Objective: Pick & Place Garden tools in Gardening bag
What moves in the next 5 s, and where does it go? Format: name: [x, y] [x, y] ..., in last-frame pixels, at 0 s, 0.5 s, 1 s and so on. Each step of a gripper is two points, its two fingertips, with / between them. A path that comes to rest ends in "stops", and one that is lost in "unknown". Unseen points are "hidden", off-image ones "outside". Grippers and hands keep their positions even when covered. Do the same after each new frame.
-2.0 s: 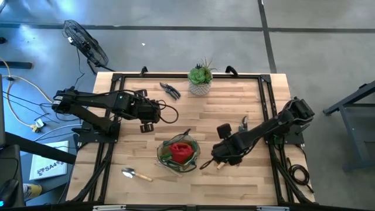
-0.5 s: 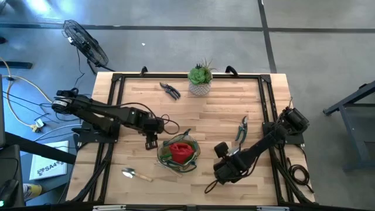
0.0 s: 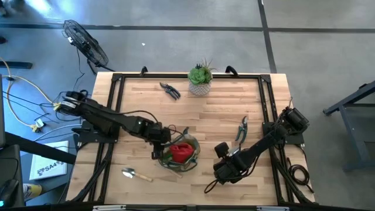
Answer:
green-trimmed gardening bag: [179, 153] [187, 158] [187, 157] [186, 156] [186, 156] [186, 156] [189, 158] stops
red watering can: [181, 152] [189, 158] [188, 157] [187, 156] [187, 156] [187, 156] [190, 158] [190, 158] [190, 158] [190, 156] [191, 154]
small wooden-handled garden tool: [229, 158] [229, 158] [229, 158] [229, 158] hidden [221, 165] [207, 169] [207, 172] [203, 172] [201, 167] [201, 162]
robot's left gripper: [165, 142]/[166, 148] [171, 152]/[171, 157] [168, 151]/[168, 157] [167, 150]/[167, 156] [167, 150]/[167, 156] [169, 149]/[170, 154] [173, 150]/[174, 155] stops
robot's right gripper: [225, 166]/[220, 156] [225, 165]/[220, 156] [227, 165]/[222, 156] [225, 165]/[222, 160] [224, 163]/[223, 162] [213, 167]/[213, 165] [198, 170]/[198, 168] [196, 173]/[196, 170] [198, 178]/[198, 176] [192, 165]/[192, 163] [193, 156]/[194, 154]

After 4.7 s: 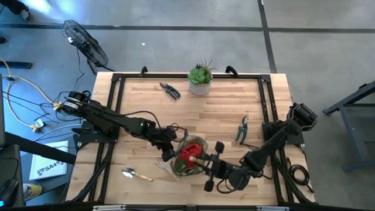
robot's right gripper: [194, 160]/[194, 157] [193, 155]/[194, 152] [192, 160]/[193, 156] [192, 162]/[193, 156] [195, 158]/[195, 157] [195, 161]/[195, 160] [193, 163]/[193, 159] [193, 166]/[193, 159] [194, 166]/[194, 157] [195, 165]/[194, 157] [201, 166]/[200, 159]

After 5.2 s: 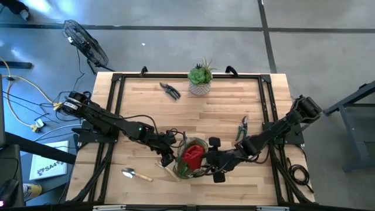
robot's left gripper: [174, 153]/[175, 159] [173, 154]/[175, 159] [172, 155]/[173, 161] [151, 160]/[152, 166] [137, 175]/[137, 182] [141, 172]/[140, 178] [141, 171]/[140, 178] [141, 171]/[140, 177] [140, 171]/[141, 177] [145, 169]/[146, 175] [158, 129]/[158, 136]
robot's right gripper: [201, 166]/[201, 159] [199, 165]/[198, 158] [218, 163]/[216, 155] [221, 168]/[220, 160] [217, 164]/[216, 156] [217, 164]/[215, 156] [216, 164]/[215, 156] [219, 160]/[218, 153] [220, 149]/[221, 142] stops

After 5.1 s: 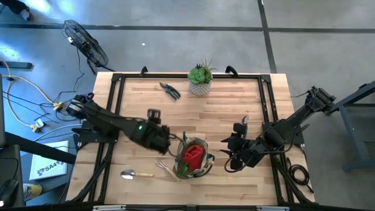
robot's left gripper: [160, 121]/[159, 127] [167, 94]/[166, 100] [174, 89]/[173, 95] [172, 93]/[171, 99] [170, 95]/[168, 100] [172, 92]/[170, 98] [174, 92]/[173, 97] [174, 94]/[172, 99] [171, 98]/[171, 99] [168, 101]/[168, 102] [159, 99]/[159, 100]
robot's right gripper: [220, 149]/[221, 142] [221, 152]/[221, 144] [221, 151]/[221, 144] [219, 149]/[220, 142] [217, 146]/[218, 139] [217, 146]/[218, 139] [217, 145]/[218, 138] [214, 145]/[215, 138] [213, 145]/[214, 138] [212, 148]/[213, 141] [211, 152]/[211, 144]

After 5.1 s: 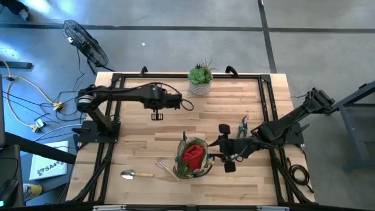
red watering can: [193, 156] [193, 156] [193, 156] [193, 156] [193, 156] [193, 155] [191, 156] [189, 157] stops
dark pruning shears: hidden hidden [170, 162] [176, 179] [179, 175] [182, 171] [181, 172] [180, 174] [178, 177] [178, 177] [181, 174]
robot's left gripper: [157, 99]/[157, 100] [165, 124]/[166, 126] [172, 168]/[173, 170] [182, 182]/[183, 184] [182, 175]/[183, 176] [185, 171]/[186, 172] [185, 171]/[186, 172] [186, 173]/[187, 174] [181, 180]/[182, 182] [182, 179]/[183, 180] [184, 176]/[185, 177]
robot's right gripper: [208, 154]/[208, 147] [213, 169]/[211, 165] [220, 176]/[217, 172] [227, 182]/[223, 179] [229, 183]/[225, 180] stops

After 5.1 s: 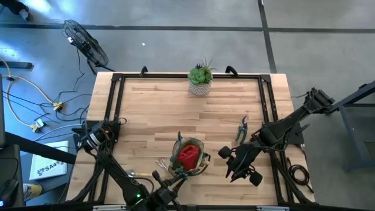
dark pruning shears: [182, 173] [178, 179] [173, 185] [172, 186] [173, 184] [174, 180] [174, 178] [175, 175] [178, 170] stops
robot's left gripper: [185, 176]/[186, 177] [185, 176]/[186, 177] [178, 187]/[179, 189] [178, 186]/[179, 187] [179, 182]/[180, 184] [178, 183]/[179, 184] [177, 181]/[178, 182] [179, 176]/[180, 178] [180, 173]/[181, 174] [180, 170]/[181, 172] [180, 174]/[181, 176]

